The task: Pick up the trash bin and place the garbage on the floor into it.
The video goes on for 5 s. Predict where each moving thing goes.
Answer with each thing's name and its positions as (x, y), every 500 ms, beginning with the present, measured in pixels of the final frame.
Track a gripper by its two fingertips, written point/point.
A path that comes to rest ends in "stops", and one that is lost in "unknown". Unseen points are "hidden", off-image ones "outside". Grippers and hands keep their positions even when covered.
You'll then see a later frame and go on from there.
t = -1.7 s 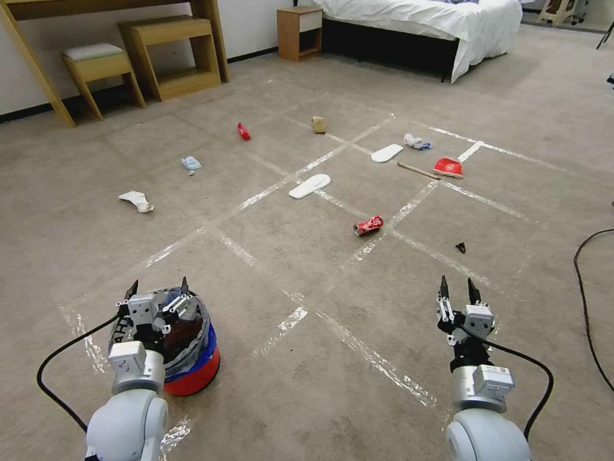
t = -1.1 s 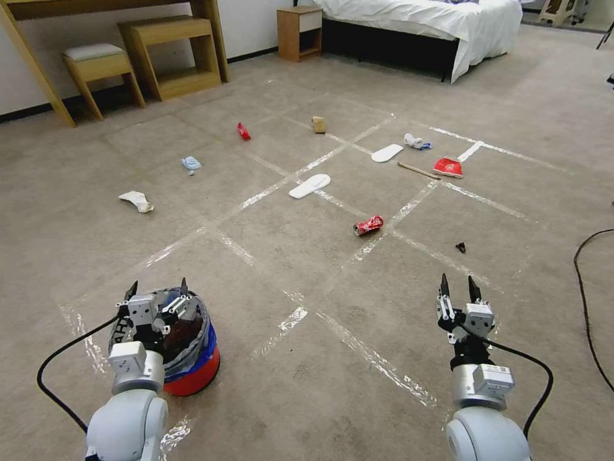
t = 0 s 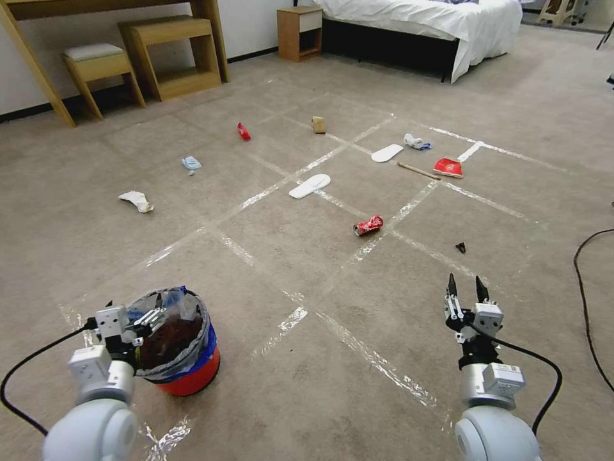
red trash bin with plastic liner: (167, 341) (167, 341) (167, 341) (164, 341) (162, 342) (160, 340) (158, 334) (156, 328) (147, 318) stops
robot's left gripper: (114, 304)/(163, 295) (103, 334)/(149, 321) (95, 347)/(139, 333) (85, 351)/(127, 337) (93, 350)/(127, 338) (111, 347)/(121, 343) (116, 339)/(118, 338) (111, 324)/(112, 324) (98, 317)/(99, 317) stops
robot's right gripper: (477, 279)/(450, 276) (481, 279)/(454, 276) (481, 282)/(454, 279) (480, 285)/(453, 281) (480, 285)/(453, 282) (480, 285)/(453, 281) (480, 285)/(454, 282) (491, 282)/(463, 278) stops

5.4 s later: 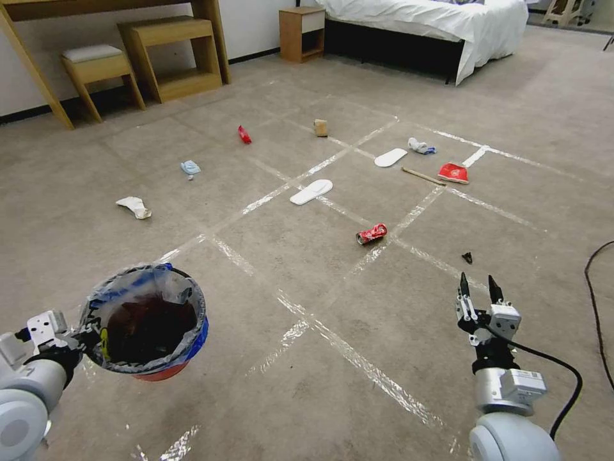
red trash bin with plastic liner: (144, 322) (143, 323) (141, 322) (141, 322) (142, 323) (145, 324) (145, 324) (145, 324) (145, 324) (145, 331) (145, 344)
red soda can: (371, 234) (372, 248) (377, 266) (383, 287) (390, 310) (394, 328) (394, 328) (395, 333) (396, 338) stops
white slipper: (312, 192) (310, 201) (310, 214) (312, 228) (314, 243) (315, 255) (315, 255) (314, 259) stops
robot's left gripper: (96, 321)/(97, 321) (94, 322)/(95, 322) (93, 322)/(94, 322) (93, 322)/(94, 322) (93, 323)/(94, 322) (97, 323)/(98, 323) (98, 323)/(99, 322) (97, 324)/(98, 323) (97, 324)/(98, 324) (98, 328)/(98, 327) (97, 347)/(98, 346)
robot's right gripper: (491, 278)/(463, 275) (491, 278)/(463, 275) (492, 278)/(463, 274) (491, 277)/(463, 274) (490, 277)/(462, 274) (489, 276)/(461, 272) (489, 276)/(461, 272) (487, 277)/(459, 273) (484, 293)/(459, 286) (438, 340)/(420, 329) (406, 355)/(392, 343)

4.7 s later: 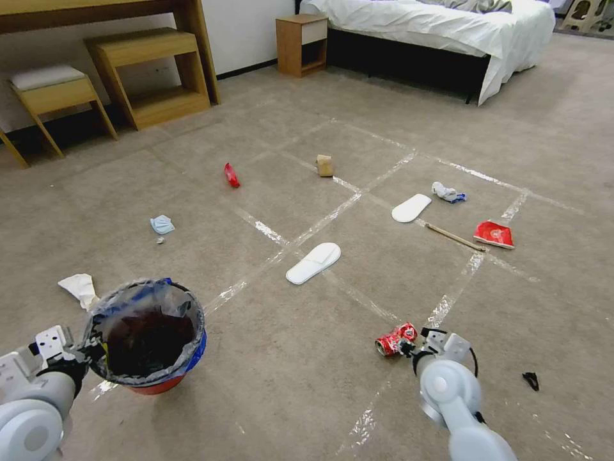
red trash bin with plastic liner: (146, 335) (144, 350) (146, 351) (153, 350) (154, 349) (154, 347) (154, 346) (156, 343) (161, 338) (170, 337) (182, 328)
red soda can: (396, 340) (396, 340) (395, 340) (393, 341) (388, 337) (386, 336) (384, 329) (384, 299) (391, 254) (375, 231) (346, 238)
robot's left gripper: (98, 334)/(99, 334) (97, 351)/(97, 350) (98, 352)/(99, 352) (105, 352)/(106, 352) (108, 353)/(108, 352) (108, 352)/(109, 352) (107, 352)/(107, 352) (108, 347)/(109, 347) (112, 341)/(113, 341) (124, 335)/(125, 335) (135, 330)/(136, 330)
robot's right gripper: (419, 350)/(403, 339) (401, 353)/(387, 342) (403, 349)/(389, 338) (400, 353)/(386, 341) (388, 348)/(378, 339) (385, 345)/(378, 340) (379, 343)/(378, 342) (379, 307)/(378, 306) (381, 268)/(380, 268) (373, 234)/(372, 234) (338, 250)/(337, 251)

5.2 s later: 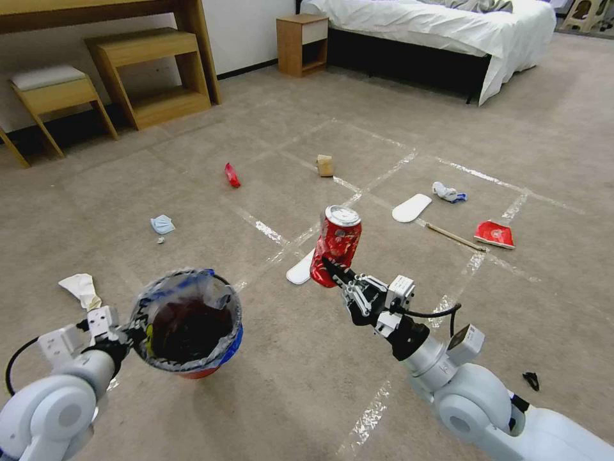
red trash bin with plastic liner: (187, 323) (192, 317) (194, 313) (193, 313) (192, 312) (187, 313) (178, 314) (157, 324) (146, 325) (140, 327) (138, 327)
red soda can: (336, 247) (262, 256) (217, 272) (216, 295) (215, 319) (212, 333) (205, 332) (185, 343) (174, 341) (168, 344) (166, 345)
robot's left gripper: (145, 318)/(146, 318) (153, 309)/(154, 308) (151, 306)/(152, 305) (150, 304)/(150, 303) (149, 305)/(150, 305) (146, 308)/(147, 308) (134, 309)/(135, 309) (111, 322)/(111, 321) (96, 324)/(97, 323) (90, 328)/(91, 327) (88, 329)/(89, 329)
robot's right gripper: (328, 261)/(327, 262) (259, 268)/(257, 269) (205, 278)/(203, 279) (181, 288)/(180, 290) (181, 280)/(169, 293) (215, 247)/(183, 277) (322, 144)/(281, 152) (454, 134)/(412, 128) (521, 200)/(468, 192) (491, 250)/(441, 242) (481, 254)/(431, 248)

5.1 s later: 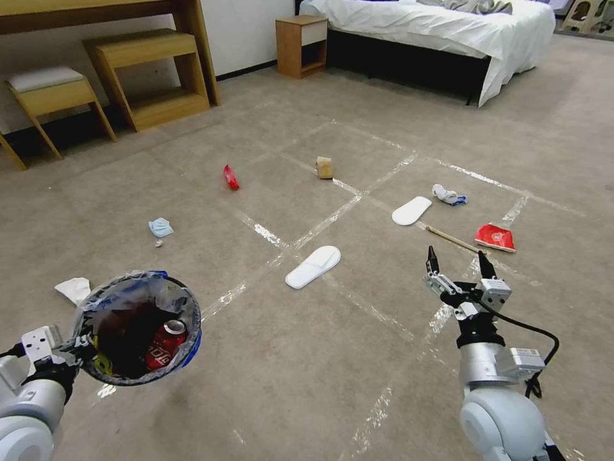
red trash bin with plastic liner: (138, 327) (135, 327) (135, 329) (136, 330) (137, 332) (139, 335) (137, 345) (136, 349) (138, 346) (140, 343) (142, 341)
red soda can: (166, 345) (164, 345) (164, 347) (165, 348) (166, 349) (167, 352) (164, 361) (162, 365) (165, 362) (168, 360) (170, 357)
white slipper: (314, 267) (315, 282) (316, 296) (316, 311) (316, 319) stops
robot's left gripper: (88, 329)/(89, 329) (87, 330)/(88, 329) (86, 331)/(87, 330) (87, 332)/(88, 331) (89, 333)/(90, 332) (92, 338)/(92, 337) (88, 350)/(89, 349) (86, 354)/(87, 353) (89, 350)/(90, 350) (92, 347)/(93, 347) (93, 345)/(94, 344)
robot's right gripper: (481, 253)/(431, 248) (476, 252)/(427, 248) (475, 254)/(426, 249) (473, 254)/(424, 249) (454, 266)/(410, 257) (398, 303)/(368, 283) (358, 324)/(331, 305) (335, 328)/(310, 310) (336, 324)/(313, 306) (334, 323)/(312, 306) (335, 318)/(316, 303)

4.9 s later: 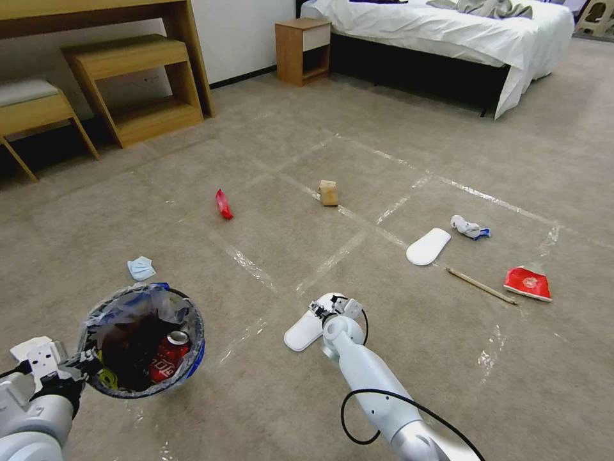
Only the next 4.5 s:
red trash bin with plastic liner: (142, 341) (143, 340) (144, 339) (145, 338) (146, 337) (147, 335) stops
red soda can: (170, 357) (172, 356) (173, 355) (174, 353) (176, 351) (178, 349) stops
robot's left gripper: (93, 344)/(94, 344) (94, 344)/(95, 343) (95, 343)/(96, 342) (94, 341)/(95, 340) (95, 340)/(96, 340) (98, 338)/(99, 338) (103, 337)/(104, 337) (105, 337)/(106, 337) (105, 337)/(106, 337) (99, 337)/(100, 337)
robot's right gripper: (333, 317)/(313, 301) (337, 321)/(317, 306) (331, 321)/(315, 310) (325, 319)/(309, 308) (327, 319)/(311, 308) (327, 317)/(316, 310) (326, 316)/(317, 311) (321, 319)/(316, 316) (316, 318)/(316, 318) (303, 313)/(302, 313)

